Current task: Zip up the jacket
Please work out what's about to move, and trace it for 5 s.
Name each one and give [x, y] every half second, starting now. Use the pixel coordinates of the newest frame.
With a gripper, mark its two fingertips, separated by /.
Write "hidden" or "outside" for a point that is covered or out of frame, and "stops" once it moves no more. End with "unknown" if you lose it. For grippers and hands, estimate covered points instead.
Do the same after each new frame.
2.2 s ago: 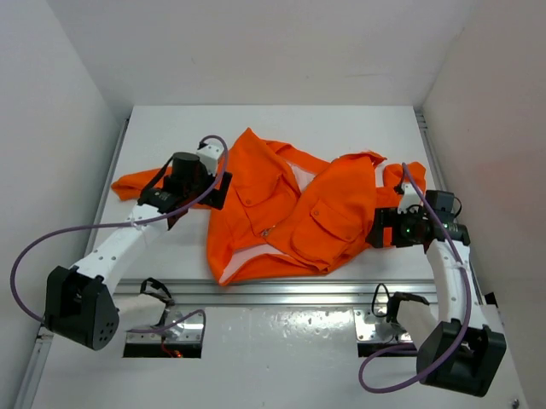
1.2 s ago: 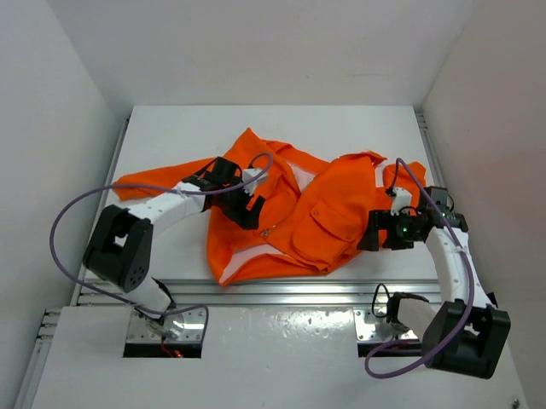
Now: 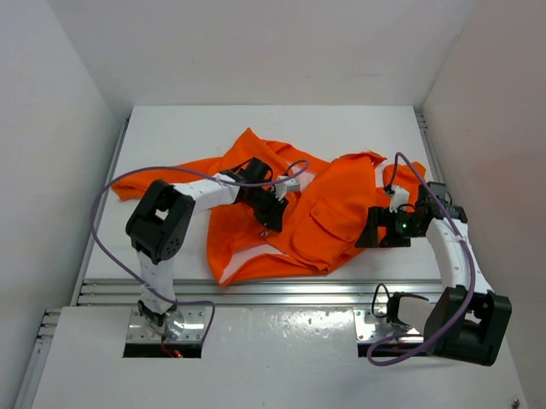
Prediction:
robot's left gripper: [279, 227]/[282, 231] [282, 230]/[283, 233] [275, 228]/[278, 232] [287, 232]/[287, 232] [309, 217]/[309, 217] [327, 216]/[327, 216] [332, 217]/[332, 217] [334, 216]/[334, 216] [332, 215]/[334, 215] [295, 199]/[297, 200] [314, 234]/[314, 234]
robot's right gripper: [356, 245]/[378, 244] [356, 245]/[378, 245] [356, 245]/[377, 245] [350, 241]/[368, 240] [327, 244]/[344, 245] [325, 229]/[338, 231] [326, 224]/[330, 225] [325, 227]/[329, 228] [327, 228]/[327, 228] [329, 238]/[329, 237] [324, 244]/[324, 244]

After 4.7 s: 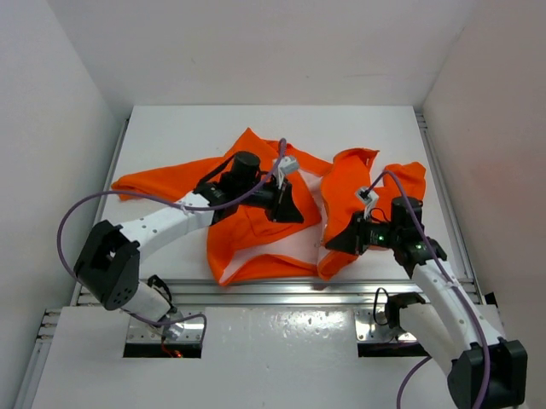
robot's left gripper: [303, 218]/[304, 219] [317, 241]/[318, 242] [327, 252]/[327, 253] [278, 206]/[291, 214] [295, 207]/[305, 211] [279, 212]/[280, 212] [234, 228]/[234, 229] [227, 254]/[227, 256] [212, 225]/[211, 243] [229, 223]/[234, 242] [239, 236]/[245, 245]
robot's right gripper: [326, 244]/[326, 244] [323, 244]/[323, 244] [323, 239]/[323, 239] [334, 235]/[334, 235] [354, 247]/[354, 247] [349, 245]/[349, 244] [334, 242]/[334, 242] stops

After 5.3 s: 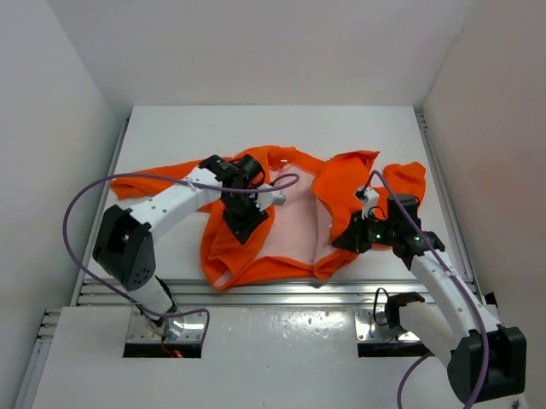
orange jacket: [281, 211] [281, 212] [281, 212] [284, 202] [292, 183] [291, 186] [289, 188] [288, 190] stops
robot's left gripper: [239, 235]/[245, 244] [223, 253]/[230, 264] [226, 259]/[229, 264] [244, 248]/[244, 248] [253, 217]/[253, 217] [253, 203]/[253, 203] [273, 198]/[273, 198] [278, 198]/[278, 198] [281, 197]/[281, 197] [286, 200]/[286, 200] [286, 200]/[286, 200]
robot's right gripper: [333, 243]/[333, 242] [335, 242]/[335, 242] [339, 238]/[340, 238] [339, 234]/[340, 234] [338, 224]/[338, 224] [324, 218]/[325, 218] [307, 220]/[308, 220] [302, 224]/[302, 223] [308, 219]/[308, 218] [307, 216]/[307, 216] [306, 215]/[306, 214]

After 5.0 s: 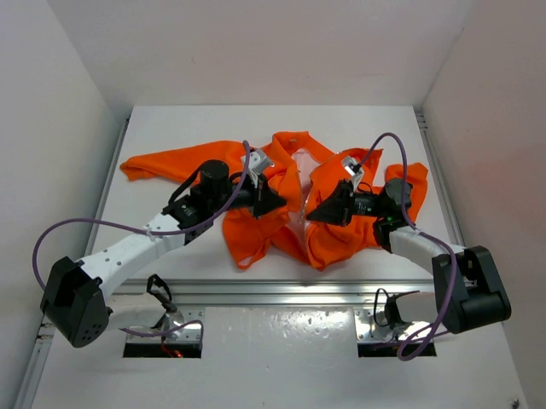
robot's right gripper: [306, 215]/[306, 214] [306, 214]/[306, 214] [306, 211]/[306, 211] [306, 212]/[306, 212] [306, 211]/[306, 211] [306, 208]/[306, 208] [305, 207]/[305, 206] [305, 207]/[305, 206] [305, 205]/[305, 205] stops

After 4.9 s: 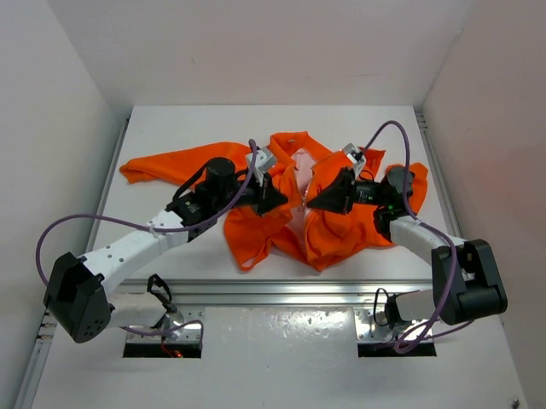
robot's left gripper: [288, 198]/[288, 198] [290, 207]/[290, 207] [292, 211]/[292, 211] [284, 195]/[284, 196] [288, 201]/[288, 201] [289, 201]/[289, 201] [291, 208]/[291, 209] [289, 207]/[293, 214] [293, 206]/[297, 213] [290, 200]/[295, 207] [282, 189]/[289, 199]
robot's right gripper: [308, 201]/[308, 201] [308, 209]/[308, 208] [308, 207]/[308, 207] [309, 215]/[309, 215] [308, 210]/[308, 209] stops

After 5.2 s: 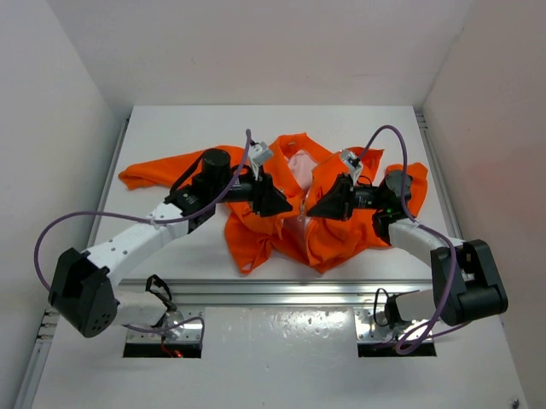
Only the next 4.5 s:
robot's left gripper: [287, 198]/[293, 207] [294, 208]/[299, 212] [298, 208]/[299, 208] [297, 211]/[298, 211] [298, 216]/[298, 217] [298, 219]/[298, 220] [297, 224]/[298, 224] [298, 220]/[299, 221] [300, 219]/[300, 219] [301, 215]/[302, 216]
robot's right gripper: [307, 211]/[307, 211] [307, 211]/[307, 211] [307, 211]/[307, 211] [306, 212]/[306, 211] [307, 212]/[307, 211] [307, 212]/[306, 211] [319, 203]/[319, 198] [307, 247]/[309, 239] [316, 232]/[319, 227] [315, 239]/[316, 237]

